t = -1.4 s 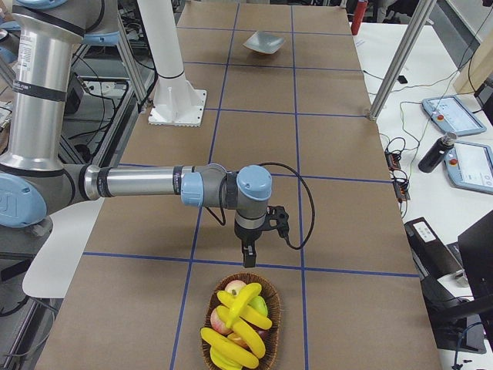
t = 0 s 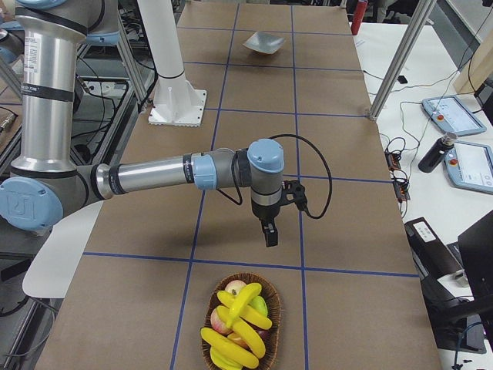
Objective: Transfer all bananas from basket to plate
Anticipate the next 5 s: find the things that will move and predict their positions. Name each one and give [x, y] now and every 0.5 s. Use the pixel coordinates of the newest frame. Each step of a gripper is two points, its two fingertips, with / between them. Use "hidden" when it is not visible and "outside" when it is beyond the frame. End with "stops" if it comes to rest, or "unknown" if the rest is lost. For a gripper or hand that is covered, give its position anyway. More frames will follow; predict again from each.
small yellow banana: [241, 301] [240, 302] [239, 303] [239, 303] [242, 301] [246, 299] [260, 272] [280, 232] [298, 192] [306, 146] [306, 110]
robot's left gripper: outside/[266, 1] outside/[265, 1] outside/[265, 1] outside/[265, 1] outside/[265, 1] outside/[265, 1] outside/[265, 1] outside outside [298, 9]/[293, 13] [295, 26]/[295, 25]
robot's right gripper: [266, 220]/[275, 244] [258, 239]/[273, 261] [241, 271]/[262, 292] [233, 284]/[253, 304] [239, 296]/[248, 305] [246, 290]/[256, 298] [263, 274]/[272, 283] [283, 238]/[289, 248] [299, 186]/[305, 195] [309, 135]/[312, 143] [306, 99]/[307, 107]

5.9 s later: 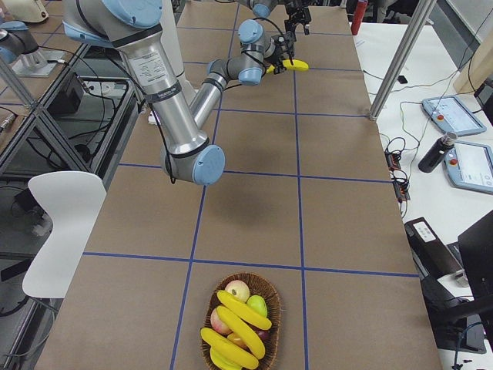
small yellow banana: [289, 66] [286, 61] [284, 57] [282, 53] [282, 52] [283, 51] [280, 43] [275, 37] [271, 35] [270, 38] [270, 41]
robot's left gripper: [295, 44]/[308, 36] [288, 55]/[302, 48] [280, 61]/[294, 54] [282, 61]/[295, 53] [288, 60]/[293, 57] [288, 59]/[293, 56] [282, 52]/[287, 50] [278, 42]/[281, 41] [272, 40]/[273, 42] [272, 39]/[274, 42] [270, 33]/[271, 36]
robot's right gripper: [283, 59]/[284, 67] [281, 50]/[281, 59] [281, 49]/[282, 57] [279, 49]/[280, 57] [278, 48]/[279, 58] [278, 47]/[280, 66] [284, 73]/[287, 93] [285, 114]/[289, 133] [278, 154]/[285, 173] [273, 182]/[282, 202] [266, 207]/[277, 228]

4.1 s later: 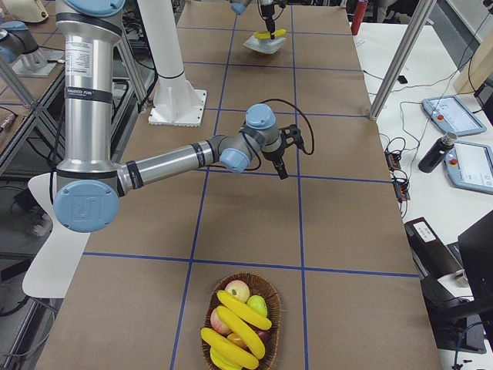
yellow banana: [244, 311] [244, 311] [244, 311] [244, 311] [244, 311] [244, 311] [244, 311] [244, 312] [248, 307] [258, 290] [282, 242]
robot's right gripper: [276, 160]/[284, 178] [272, 184]/[282, 204] [265, 215]/[276, 236] [261, 258]/[272, 283] [276, 283]/[289, 310] [264, 296]/[275, 325] [250, 301]/[259, 330] [250, 303]/[260, 331] [257, 309]/[261, 322] [271, 297]/[276, 309] [304, 263]/[309, 274]

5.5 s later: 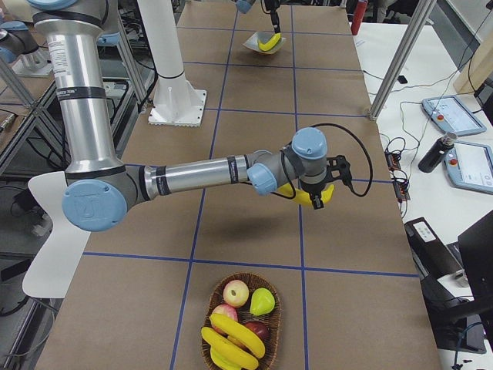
yellow banana: [305, 196] [309, 143] [304, 102] [294, 79] [288, 67] [283, 59] [280, 55] [280, 55] [280, 55] [276, 48] [271, 36]
robot's left gripper: [278, 35]/[277, 35] [282, 39]/[280, 37] [279, 43]/[278, 38] [268, 50]/[265, 43] [264, 53]/[262, 45] [264, 53]/[261, 46] [264, 54]/[261, 49] [263, 54]/[262, 51] [264, 55]/[263, 52] [266, 49]/[266, 47] [261, 36]/[263, 35]
robot's right gripper: [314, 200]/[317, 210] [313, 141]/[313, 151] [306, 99]/[306, 108] [296, 73]/[295, 81] [287, 64]/[287, 72] [283, 58]/[283, 66] [281, 55]/[281, 63] [280, 54]/[280, 63] [281, 48]/[281, 64] [292, 68]/[292, 87] [298, 108]/[301, 126]

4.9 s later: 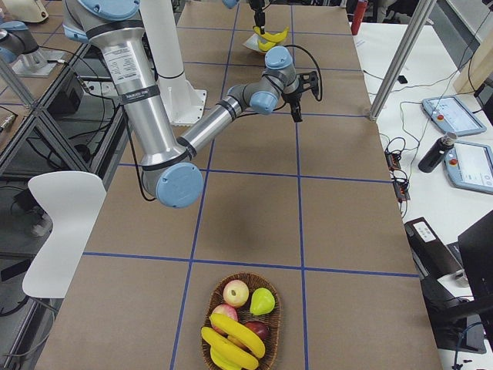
robot's left gripper: [261, 37]/[263, 37] [262, 34]/[266, 33] [265, 38]/[270, 38] [264, 41]/[269, 41] [261, 39]/[269, 39] [262, 33]/[271, 32] stops
robot's right gripper: [298, 103]/[300, 121] [298, 127]/[302, 146] [298, 131]/[302, 151] [298, 132]/[303, 152] [299, 133]/[303, 152] [298, 155]/[304, 176] [285, 219]/[293, 244] [261, 276]/[262, 307] [232, 301]/[226, 333] [231, 314]/[218, 346] [237, 315]/[222, 345]

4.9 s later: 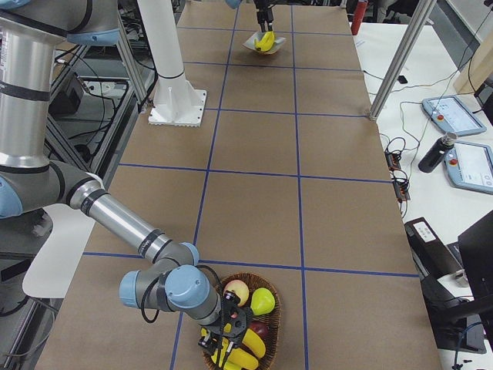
yellow banana: [240, 333] [240, 333] [240, 334] [245, 329] [256, 318] [267, 307] [284, 266] [303, 204] [319, 125] [308, 95] [293, 74]
robot's left gripper: [264, 35]/[270, 34] [264, 35]/[270, 34] [264, 35]/[270, 34] [265, 35]/[270, 34] [265, 35]/[271, 34] [266, 35]/[271, 33] [270, 35]/[274, 31] [271, 39]/[274, 33] [270, 48]/[272, 42] [272, 53]/[279, 45] [272, 55]/[280, 48]
robot's right gripper: [237, 315]/[222, 345] [239, 313]/[225, 342] [240, 313]/[227, 341] [239, 315]/[228, 339] [237, 321]/[231, 334] [251, 308]/[246, 321] [277, 250]/[276, 263] [303, 182]/[305, 193] [313, 120]/[316, 129] [296, 75]/[299, 83] [277, 59]/[280, 66]

